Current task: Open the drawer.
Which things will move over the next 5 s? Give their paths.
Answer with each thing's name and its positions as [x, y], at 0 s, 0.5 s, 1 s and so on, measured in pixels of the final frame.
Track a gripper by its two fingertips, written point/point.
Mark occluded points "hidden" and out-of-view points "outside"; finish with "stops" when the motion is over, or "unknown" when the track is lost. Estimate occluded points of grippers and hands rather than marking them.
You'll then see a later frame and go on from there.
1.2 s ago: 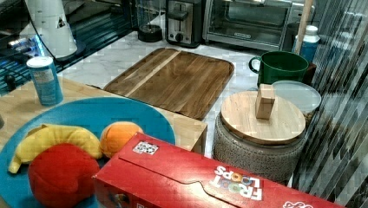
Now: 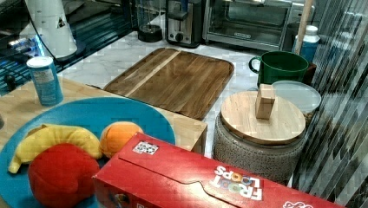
wooden drawer with black handle: [135, 102] [135, 102] [135, 102] [135, 102] [135, 102] [135, 102] [135, 102] [135, 102] [135, 102] [137, 100] [140, 96]
black robot gripper: outside outside [128, 89]/[151, 74] [118, 91]/[144, 76] [115, 92]/[141, 78] [129, 93]/[153, 79] [144, 93]/[166, 79] [140, 100]/[162, 87] [136, 107]/[159, 94] [139, 107]/[162, 94] [147, 101]/[168, 89]

